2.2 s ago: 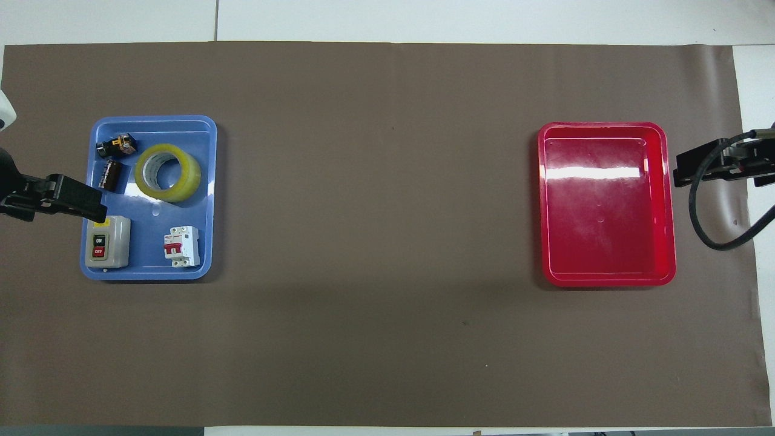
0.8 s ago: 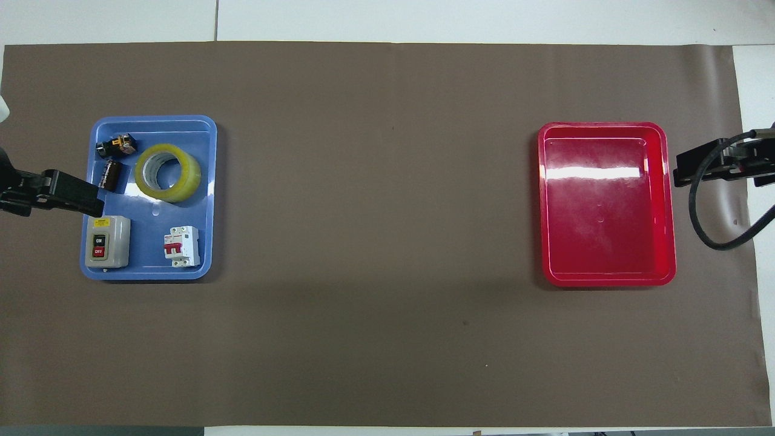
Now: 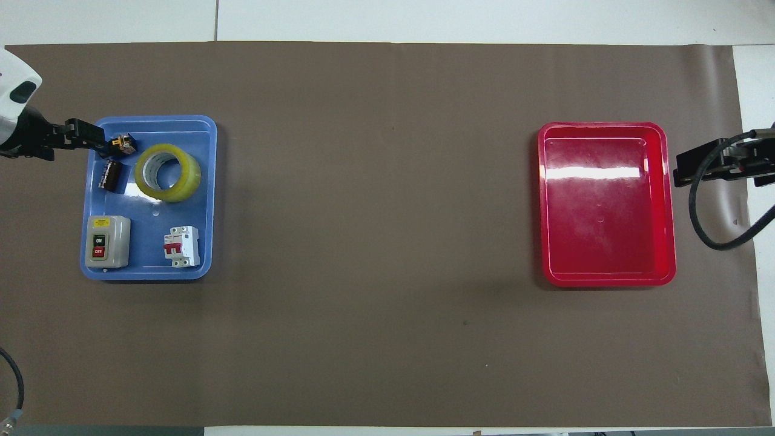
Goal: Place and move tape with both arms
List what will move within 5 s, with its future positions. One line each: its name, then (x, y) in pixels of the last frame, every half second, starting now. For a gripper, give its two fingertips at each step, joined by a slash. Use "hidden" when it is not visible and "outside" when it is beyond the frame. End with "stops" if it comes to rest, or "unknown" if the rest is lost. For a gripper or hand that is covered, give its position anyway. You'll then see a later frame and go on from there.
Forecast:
yellow tape roll: (167, 173) (167, 173) (167, 173) (168, 161) (206, 150) (337, 165) (390, 183) stops
robot's left gripper: (97, 144)/(45, 152) (145, 171)/(101, 176) (159, 170)/(126, 176) (148, 173)/(138, 174) (178, 147)/(167, 150) (338, 177)/(328, 181) (372, 185)/(363, 189) (383, 184)/(357, 195) (286, 137)/(240, 159) (124, 167)/(60, 180) (70, 210)/(2, 216)
robot's right gripper: (758, 176)/(681, 177) (758, 176)/(681, 177) (758, 176)/(681, 177) (758, 176)/(681, 177) (758, 176)/(681, 177) (758, 176)/(681, 177) (755, 176)/(679, 177) (754, 176)/(679, 177) (750, 178)/(675, 179) (623, 174)/(557, 183) (450, 193)/(402, 195)

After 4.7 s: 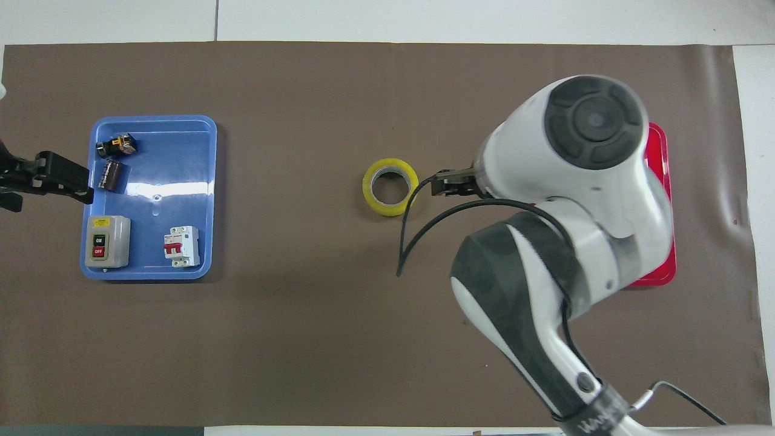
yellow tape roll: (391, 187) (391, 187) (391, 187) (391, 187) (392, 190) (415, 167) (544, 152) (607, 185) (604, 197) (600, 206) (597, 209)
robot's left gripper: (84, 193)/(16, 201) (77, 210)/(9, 214) (73, 210)/(4, 214) (83, 211)/(14, 213) (86, 211)/(17, 212) (82, 202)/(13, 203) (79, 202)/(8, 204) (73, 203)/(1, 205) stops
robot's right gripper: (517, 182)/(460, 187) (437, 188)/(392, 190) (434, 180)/(392, 183) (431, 183)/(397, 188) (420, 186)/(410, 188) (440, 168)/(430, 169) (590, 155)/(578, 156) (636, 184)/(625, 187) (631, 192)/(620, 194) (625, 199)/(615, 201) (638, 193)/(608, 198)

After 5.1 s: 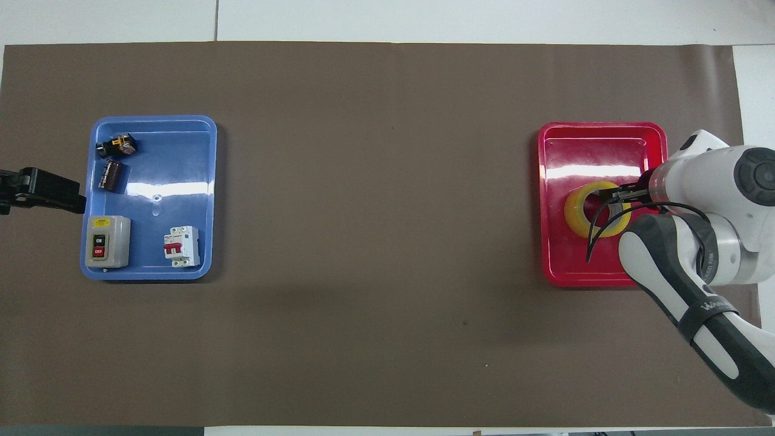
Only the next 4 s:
robot's right gripper: (646, 187)/(609, 193) (685, 146)/(624, 147) outside/(696, 154) (752, 179)/(674, 176) (738, 190)/(661, 189) (738, 198)/(661, 197) (742, 200)/(665, 200) stops

